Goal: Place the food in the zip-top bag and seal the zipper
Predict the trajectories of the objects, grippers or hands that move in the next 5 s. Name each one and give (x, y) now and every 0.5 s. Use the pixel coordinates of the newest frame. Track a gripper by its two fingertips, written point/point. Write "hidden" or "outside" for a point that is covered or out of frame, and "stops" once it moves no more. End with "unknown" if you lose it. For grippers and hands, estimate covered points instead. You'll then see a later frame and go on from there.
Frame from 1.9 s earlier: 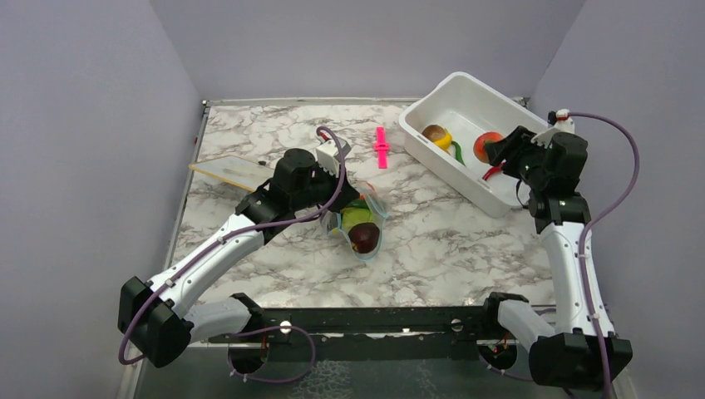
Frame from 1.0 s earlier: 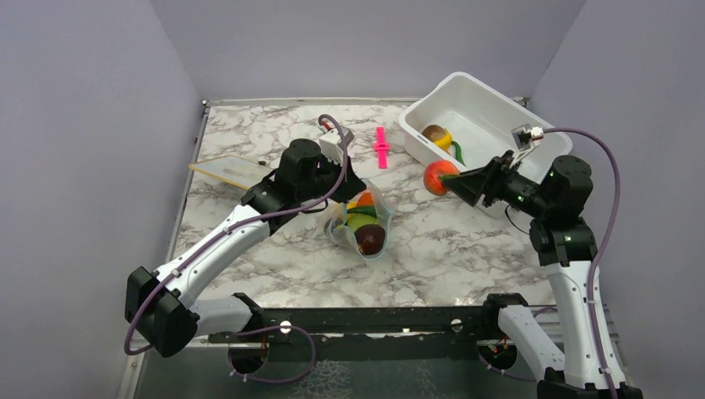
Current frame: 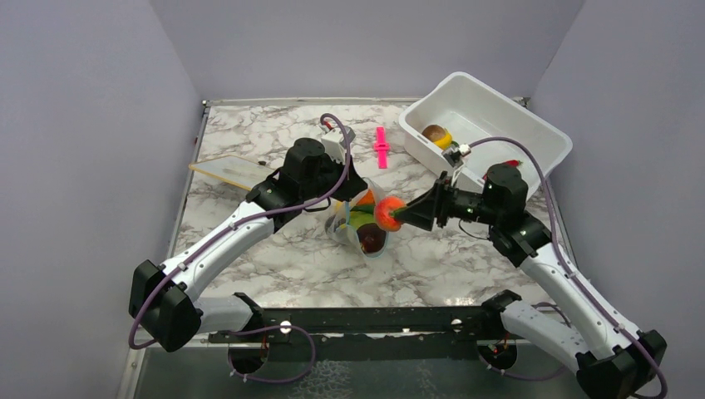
red-orange peach: (390, 214) (370, 222) (372, 209) (373, 208) (367, 210) (368, 208) (371, 206) (374, 206) stops
clear zip-top bag with blue zipper: (360, 220) (362, 220) (368, 219) (372, 217) (368, 218) (368, 216) (370, 212) (373, 213) stops
dark purple plum: (371, 237) (375, 238) (385, 235) (387, 234) (381, 238) (383, 236) (389, 233) (394, 231) stops
green cabbage: (362, 223) (362, 228) (364, 234) (364, 233) (358, 232) (359, 229) (362, 226) (366, 230) (368, 232) stops
yellow pear-shaped fruit: (344, 209) (343, 211) (344, 214) (350, 214) (354, 213) (354, 213) (354, 208) (357, 214) stops
robot's left gripper: (367, 185)/(367, 185) (370, 187)/(370, 187) (375, 188)/(375, 188) (378, 184)/(378, 184) (380, 182)/(380, 182) (380, 182)/(380, 182) (371, 171)/(381, 176) (349, 196)/(355, 210) (353, 217)/(356, 232) (359, 213)/(361, 224) (360, 224)/(360, 224)
robot's right gripper: (397, 214)/(403, 207) (373, 219)/(383, 213) (374, 208)/(386, 202) (382, 214)/(393, 203) (371, 234)/(378, 223) (361, 235)/(367, 228) (366, 228)/(366, 227) (373, 224)/(374, 223) (374, 225)/(375, 224) (372, 229)/(373, 228) (371, 231)/(376, 222)

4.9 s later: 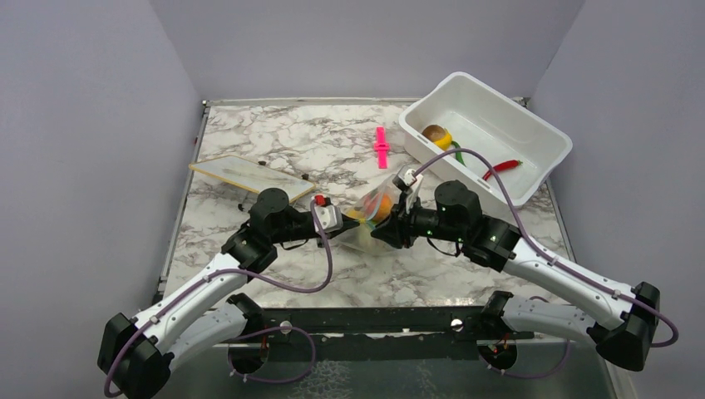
red-orange peach: (379, 207) (379, 207) (380, 207) (380, 208) (378, 212) (380, 218) (387, 233) (391, 230) (396, 236) (391, 232) (387, 229)
clear zip-top bag with blue zipper: (374, 215) (375, 217) (376, 219) (377, 220) (377, 224) (373, 230) (376, 249) (377, 247) (381, 251) (377, 248) (372, 244)
dark purple plum: (395, 231) (396, 232) (396, 232) (397, 233) (392, 235) (388, 242) (397, 250) (400, 247) (403, 251) (394, 249) (386, 247)
green cabbage: (371, 234) (373, 235) (374, 237) (374, 239) (372, 244) (369, 248) (377, 262) (380, 258) (383, 262) (376, 259) (369, 256)
yellow pear-shaped fruit: (357, 218) (356, 220) (355, 221) (355, 222) (356, 228) (356, 236) (358, 254) (361, 247) (367, 253) (363, 248) (358, 243)
dark avocado: (347, 233) (347, 234) (347, 235) (346, 237) (344, 242) (341, 247) (345, 259) (349, 253) (353, 257) (348, 253) (343, 248)
robot's left gripper: (361, 222)/(361, 222) (360, 227)/(360, 227) (360, 227)/(360, 227) (360, 227)/(360, 227) (359, 229)/(359, 229) (358, 227)/(358, 227) (357, 226)/(357, 226) (354, 223)/(354, 223) (358, 215)/(361, 235) (366, 218)/(367, 237) (366, 228)/(366, 228)
robot's right gripper: (371, 232)/(375, 226) (364, 233)/(365, 220) (358, 233)/(358, 221) (357, 226)/(357, 224) (361, 226)/(361, 224) (369, 224)/(369, 222) (378, 223)/(378, 221) (387, 223)/(387, 221) (383, 231)/(383, 229) (371, 230)/(371, 228) (369, 228)/(369, 226)

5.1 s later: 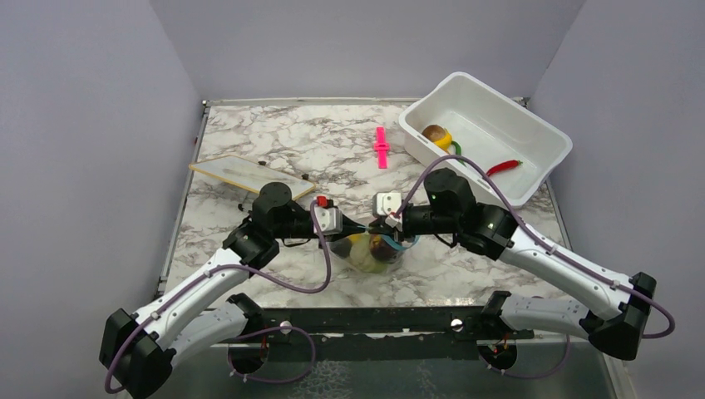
red-orange peach: (386, 228) (387, 225) (389, 221) (393, 217) (397, 216) (399, 213) (402, 215) (402, 232) (399, 266) (398, 250) (398, 230)
clear zip-top bag with blue zipper: (371, 244) (374, 243) (374, 239) (377, 233) (379, 233) (382, 229) (384, 232) (384, 249) (385, 281) (382, 266) (381, 243)
dark purple plum: (384, 247) (390, 243) (394, 242) (394, 240) (394, 238) (393, 232) (395, 236) (389, 254) (373, 263) (373, 236) (374, 215)
green cabbage: (368, 256) (375, 254) (375, 250) (375, 246) (376, 246) (377, 243) (380, 245) (379, 261) (374, 294) (374, 268) (374, 246)
small orange pumpkin: hidden hidden hidden hidden hidden hidden hidden hidden (409, 310) (406, 286) (404, 263)
yellow pear-shaped fruit: (357, 241) (362, 239) (360, 235) (362, 232) (365, 231) (366, 227) (370, 224) hidden hidden (386, 299) (384, 278)
dark avocado: (342, 247) (347, 249) (346, 247) (349, 243) (348, 242) (349, 237) (353, 238) (355, 253) hidden (363, 288) (362, 267)
green cucumber: hidden (404, 251) hidden (408, 245) (409, 247) (410, 245) (414, 245) (415, 261) (410, 306) (404, 272) (402, 249)
robot's left gripper: (365, 228)/(365, 228) (364, 223)/(364, 223) (357, 220)/(357, 220) (353, 220)/(353, 220) (349, 215)/(349, 215) (348, 207)/(348, 207) (351, 207)/(351, 207) (341, 199)/(347, 216) (319, 172)/(339, 203) (312, 167)/(338, 198) (306, 170)/(335, 194)
robot's right gripper: (370, 227)/(370, 225) (379, 222)/(379, 220) (388, 221)/(388, 219) (402, 226)/(403, 223) (417, 226)/(417, 224) (437, 223)/(438, 221) (439, 223)/(440, 221) (417, 246)/(417, 243) (389, 244)/(389, 242) (388, 225)/(389, 223) (395, 195)/(398, 191)

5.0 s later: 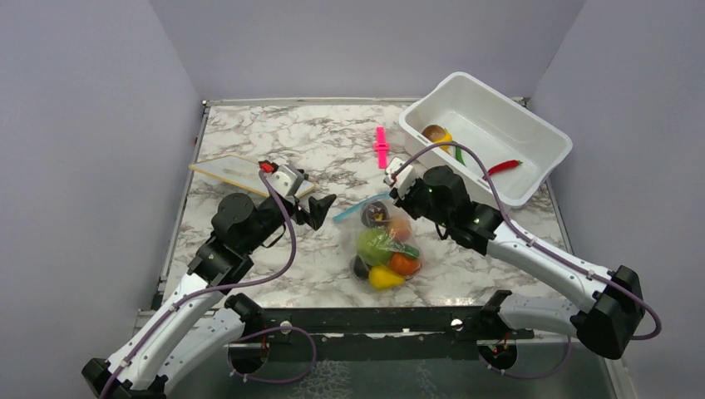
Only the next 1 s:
green cabbage: (374, 246) (386, 235) (386, 235)
green cucumber: (402, 249) (415, 240) (415, 240)
robot's right gripper: (395, 195)/(398, 190) (388, 192)/(417, 168) (399, 189)/(430, 180)

